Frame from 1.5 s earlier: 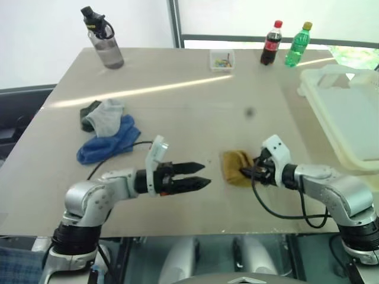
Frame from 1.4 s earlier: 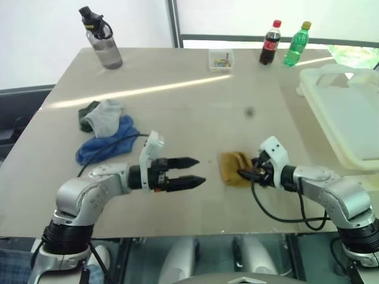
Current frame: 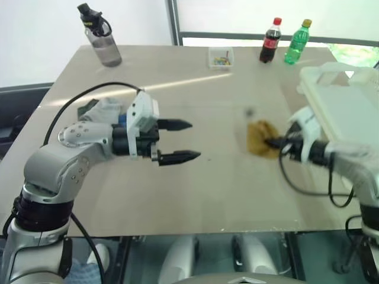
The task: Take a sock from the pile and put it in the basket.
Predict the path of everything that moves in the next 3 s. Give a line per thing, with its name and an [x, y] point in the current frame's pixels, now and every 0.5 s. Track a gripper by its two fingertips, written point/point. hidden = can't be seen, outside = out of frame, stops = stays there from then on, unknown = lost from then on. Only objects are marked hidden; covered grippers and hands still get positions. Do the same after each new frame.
mustard yellow sock: [264, 139] [312, 115] [352, 112] [361, 112] stops
left gripper: [192, 125]/[201, 154] [196, 113]/[207, 142] [199, 107]/[210, 135] [199, 105]/[210, 134] [199, 105]/[210, 133] [192, 116]/[204, 142] [170, 155]/[185, 177]
right gripper: [265, 140]/[264, 142] [312, 116]/[311, 118] [354, 111]/[353, 113] [349, 104]/[348, 107] [315, 114]/[302, 125] [275, 153]/[261, 174] [277, 166]/[264, 188]

